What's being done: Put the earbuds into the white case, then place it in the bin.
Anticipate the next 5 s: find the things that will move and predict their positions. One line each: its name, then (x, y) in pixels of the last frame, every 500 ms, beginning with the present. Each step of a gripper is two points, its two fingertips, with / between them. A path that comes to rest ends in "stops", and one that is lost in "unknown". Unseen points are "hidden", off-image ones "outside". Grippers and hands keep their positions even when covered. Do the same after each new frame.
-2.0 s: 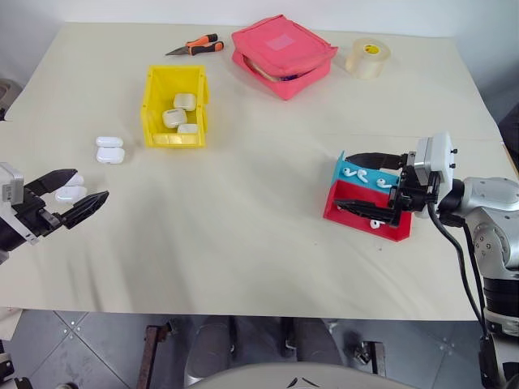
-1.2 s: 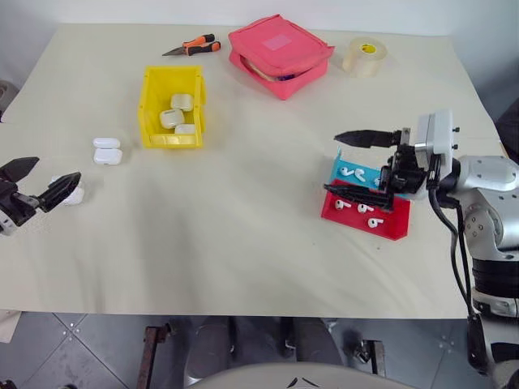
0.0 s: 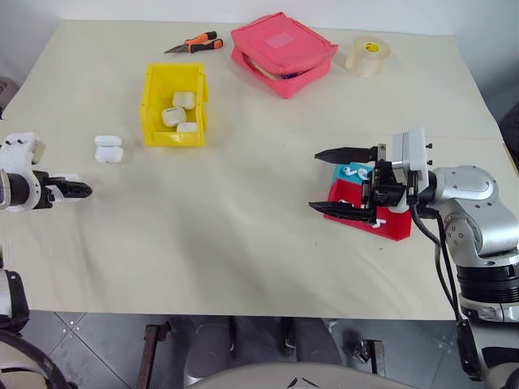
white earbud charging case: (68, 188) (69, 187) (130, 156) (234, 135) (298, 182) (314, 192) (320, 196) (314, 194) (316, 198) stops
white earbud: (378, 223) (379, 223) (383, 225) (384, 225) hidden (386, 226) (386, 226) hidden (392, 229) stops
left gripper: (77, 185)/(92, 191) (77, 183)/(88, 190) (126, 154)/(154, 168) (236, 121)/(252, 153) (311, 167)/(307, 207) (328, 177)/(321, 217) (334, 182)/(325, 221) (328, 180)/(319, 219) (331, 184)/(322, 223) stops
right gripper: (315, 156)/(308, 203) (315, 153)/(308, 202) (325, 149)/(316, 197) (345, 175)/(335, 220) (394, 178)/(372, 224) (422, 202)/(393, 242) (416, 199)/(387, 234) (397, 203)/(376, 229) (398, 213)/(384, 237) (398, 216)/(388, 236) (396, 218)/(386, 237)

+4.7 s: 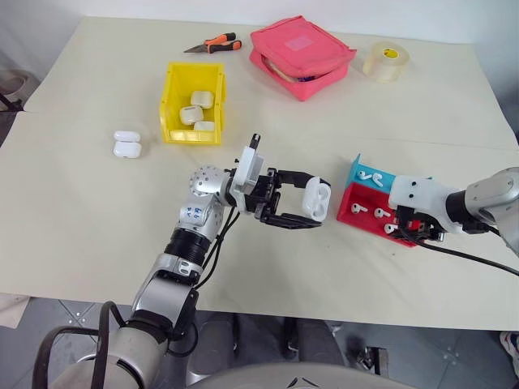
white earbud charging case: (316, 199) (315, 201) (315, 203) (316, 203) (318, 201) (331, 200) (333, 198) (333, 202) (332, 207) (330, 206) (329, 204)
white earbud: (392, 229) (392, 229) (392, 229) (387, 223) (374, 199) (349, 170) (345, 174) (342, 185) (340, 195) (337, 195) (336, 193)
left gripper: (331, 186)/(322, 224) (330, 188)/(321, 227) (330, 189)/(321, 229) (330, 189)/(321, 229) (332, 187)/(324, 226) (343, 185)/(336, 225) (345, 184)/(338, 223) (344, 189)/(337, 227) (344, 194)/(337, 232) (342, 193)/(336, 231) (340, 191)/(335, 228)
right gripper: (397, 216)/(388, 235) (395, 219)/(385, 239) (394, 222)/(384, 239) (387, 220)/(382, 229) (372, 194)/(367, 204) (347, 163)/(340, 175) (344, 168)/(336, 179) (341, 178)/(335, 190) (338, 188)/(332, 201) (336, 187)/(331, 200) (334, 185)/(329, 198)

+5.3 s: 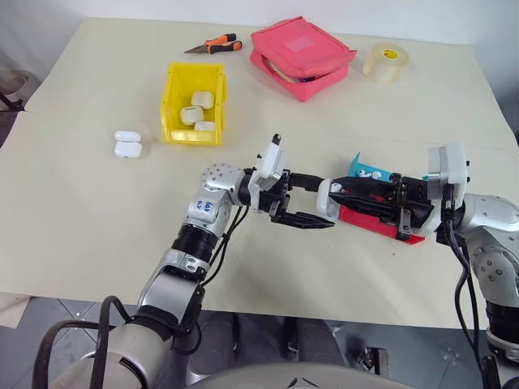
white earbud charging case: (328, 200) (325, 196) (325, 199) (324, 197) (328, 190) (325, 182) (306, 171) (315, 174) (316, 177) stops
white earbud: (335, 189) (332, 182) (332, 191) (331, 189) (334, 182) (331, 175) (311, 165) (320, 168) (322, 170) stops
left gripper: (338, 186)/(335, 224) (335, 182)/(332, 220) (336, 185)/(332, 223) (333, 183)/(331, 220) (337, 176)/(334, 215) (337, 170)/(332, 206) (317, 158)/(314, 193) (328, 161)/(323, 198) (329, 164)/(324, 200) stops
right gripper: (333, 181)/(328, 194) (331, 174)/(326, 187) (331, 183)/(326, 196) (329, 181)/(324, 194) (337, 165)/(328, 190) (356, 156)/(345, 183) (406, 148)/(392, 165) (406, 164)/(397, 182) (403, 170)/(393, 185) (397, 178)/(389, 188) (394, 179)/(389, 186)

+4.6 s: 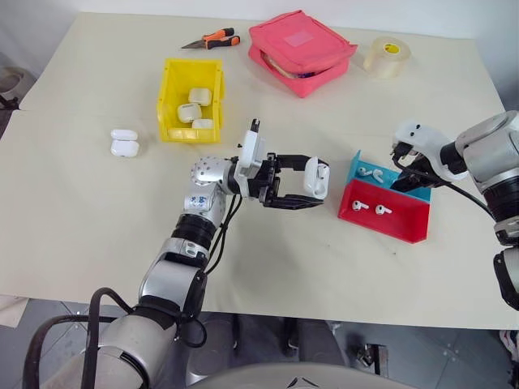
white earbud charging case: (316, 178) (317, 179) (318, 180) (321, 183) (327, 179) (334, 176) (335, 179) (334, 182) stops
white earbud: (322, 172) (322, 172) (323, 174) (327, 177) (334, 172) (342, 168) (344, 171) (342, 174) stops
white earbud: hidden hidden hidden (375, 148) (348, 154) (342, 174) (341, 175) (338, 185) stops
left gripper: (329, 165)/(324, 202) (329, 165)/(324, 202) (330, 166)/(325, 204) (334, 170)/(328, 207) (339, 166)/(334, 203) (346, 163)/(341, 201) (347, 166)/(342, 204) (347, 170)/(341, 207) (346, 173)/(339, 211) stops
right gripper: (397, 180)/(390, 188) (394, 179)/(389, 186) (390, 171)/(385, 178) (376, 144)/(369, 153) (349, 149)/(340, 158) (345, 169)/(336, 178) (344, 170)/(336, 179) (340, 180)/(331, 190) (338, 182)/(329, 193) (339, 179)/(330, 190) (339, 178)/(330, 188)

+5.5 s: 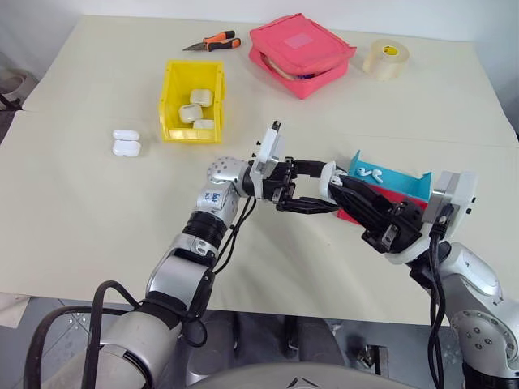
white earbud: (335, 182) (334, 186) (336, 191) (338, 196) (335, 196) (332, 195) (338, 195) (336, 188) stops
right gripper: (338, 176)/(328, 186) (337, 181)/(327, 190) (339, 186)/(329, 196) (342, 191)/(332, 201) (338, 190)/(329, 202) (335, 190)/(326, 202) (339, 188)/(331, 201) (338, 182)/(330, 194) (339, 176)/(328, 189) (344, 174)/(331, 190) (352, 169)/(339, 185)

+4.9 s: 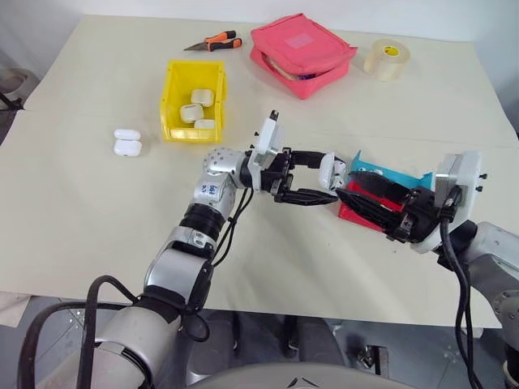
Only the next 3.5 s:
white earbud charging case: (332, 173) (332, 184) (326, 189) (331, 163) (285, 107) (202, 71) (187, 80) hidden
white earbud: (340, 167) (338, 178) hidden hidden hidden hidden hidden hidden
white earbud: (337, 182) (334, 192) hidden hidden hidden hidden hidden hidden
left gripper: (344, 161)/(338, 199) (342, 173)/(332, 207) (335, 177)/(324, 208) (338, 148)/(332, 183) (282, 93)/(295, 120) (188, 66)/(219, 74) (173, 77)/(207, 81) (172, 76)/(214, 82)
right gripper: (349, 174)/(336, 190) (362, 153)/(346, 170) (329, 165)/(326, 172) (355, 170)/(352, 175) (361, 180)/(358, 185) (364, 183)/(360, 194) (380, 153)/(370, 179) (384, 142)/(370, 178)

